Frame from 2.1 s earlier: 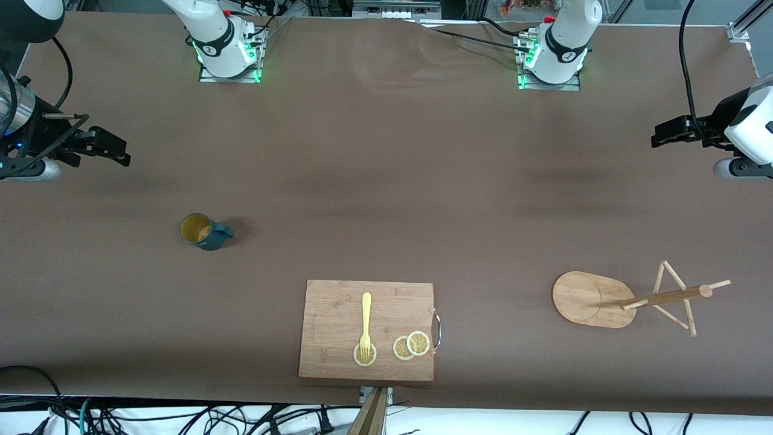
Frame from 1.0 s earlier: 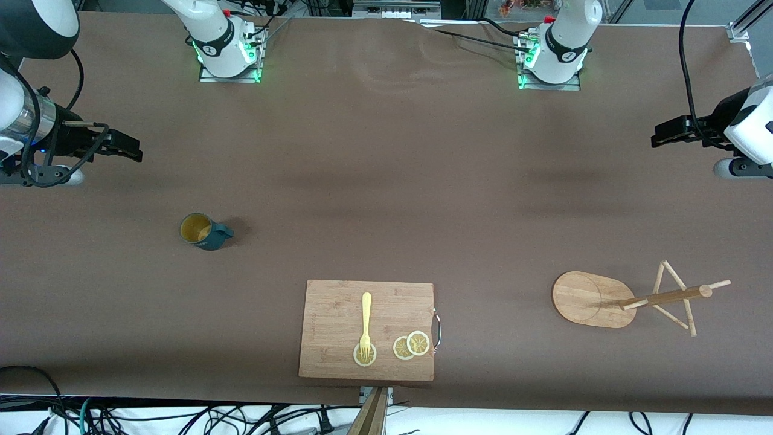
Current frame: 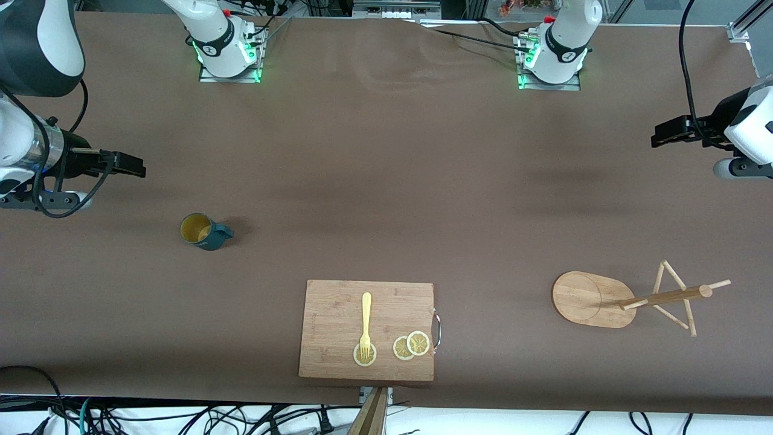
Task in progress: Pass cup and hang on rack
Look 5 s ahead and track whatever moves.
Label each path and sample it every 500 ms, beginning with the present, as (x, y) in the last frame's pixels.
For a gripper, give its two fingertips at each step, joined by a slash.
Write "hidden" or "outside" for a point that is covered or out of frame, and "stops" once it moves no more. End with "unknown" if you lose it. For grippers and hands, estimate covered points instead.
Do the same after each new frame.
teal mug with yellow interior: (205, 232) (205, 232) (205, 232) (206, 232) (207, 234) (243, 226) (321, 207) (366, 203) (406, 201) stops
robot's left gripper: (654, 142)/(701, 141) (654, 142)/(701, 141) (654, 142)/(701, 141) (654, 142)/(701, 141) (654, 142)/(701, 141) (654, 142)/(701, 141) (654, 142)/(701, 141) (654, 143)/(701, 143) (640, 163)/(683, 163) (595, 175)/(633, 179) (539, 174)/(571, 193)
robot's right gripper: (99, 171)/(142, 172) (128, 208)/(166, 208) (152, 236)/(185, 236) (165, 233)/(194, 230) (182, 238)/(186, 238) (195, 229)/(197, 229) (300, 207)/(302, 207) (373, 198)/(375, 198) (387, 206)/(393, 205) (368, 202)/(400, 199) (271, 186)/(315, 188)

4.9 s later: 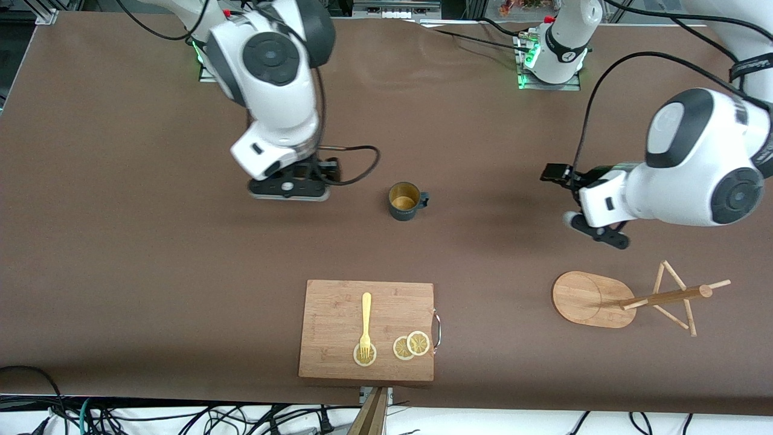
robot's left gripper: (545, 175)/(577, 191) (508, 183)/(528, 212) (481, 192)/(490, 225) (469, 188)/(474, 221) (450, 186)/(456, 217) (434, 186)/(442, 215) (422, 182)/(430, 212) (419, 180)/(426, 209) (416, 179)/(424, 209) (414, 191)/(417, 201) (420, 201)/(422, 208)
robot's right gripper: (283, 187)/(326, 190) (174, 190)/(222, 189) (119, 201)/(162, 196) (125, 200)/(161, 193) (85, 165)/(128, 156) (55, 155)/(101, 149) (60, 156)/(104, 149) (55, 158)/(99, 151) stops

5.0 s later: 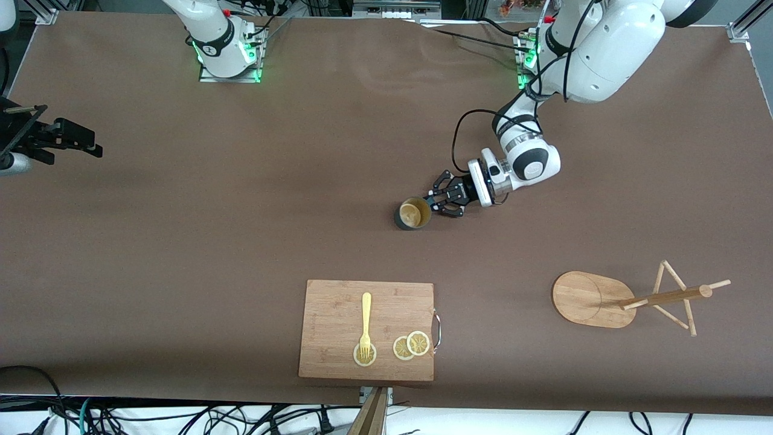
teal mug with yellow interior: (413, 214) (447, 227) (484, 226) (532, 216) (574, 217) (609, 225) (644, 234) (651, 246) (657, 258) (662, 269) (660, 270)
robot's left gripper: (421, 202)/(423, 208) (443, 210)/(446, 217) (489, 205)/(491, 211) (546, 194)/(545, 198) (599, 190)/(595, 193) (642, 192)/(635, 192) (665, 214)/(657, 213) (675, 240)/(666, 239) (683, 246)/(674, 245) (681, 251)/(672, 250) (692, 251)/(664, 249)
robot's right gripper: (55, 159)/(99, 153) (54, 161)/(97, 155) (56, 163)/(96, 158) (58, 163)/(97, 158) (57, 163)/(97, 158) (58, 163)/(98, 158) (59, 163)/(98, 158) (58, 164)/(98, 158) (35, 165)/(80, 161) (52, 158)/(99, 156) (60, 132)/(106, 129)

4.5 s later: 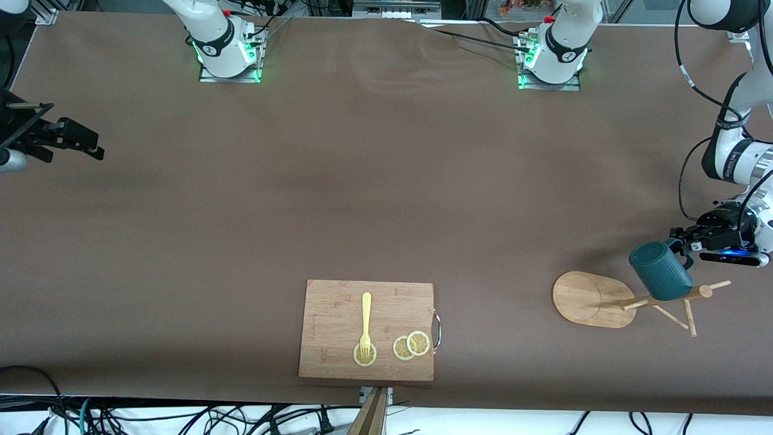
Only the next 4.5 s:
robot's left gripper: (681, 251)/(671, 250) (692, 251)/(664, 249) (685, 228)/(649, 224) (671, 191)/(651, 189) (660, 169)/(653, 169) (659, 169)/(667, 170) (652, 184)/(681, 190) (678, 190)/(722, 197) (705, 156)/(755, 161) (671, 147)/(721, 150)
robot's right gripper: (52, 158)/(99, 156) (60, 132)/(106, 129) (47, 132)/(91, 133) (47, 118)/(93, 116) (52, 118)/(97, 117) (53, 118)/(98, 117) (54, 118)/(98, 117) (57, 120)/(101, 119) (59, 127)/(103, 126) (60, 128)/(104, 127)

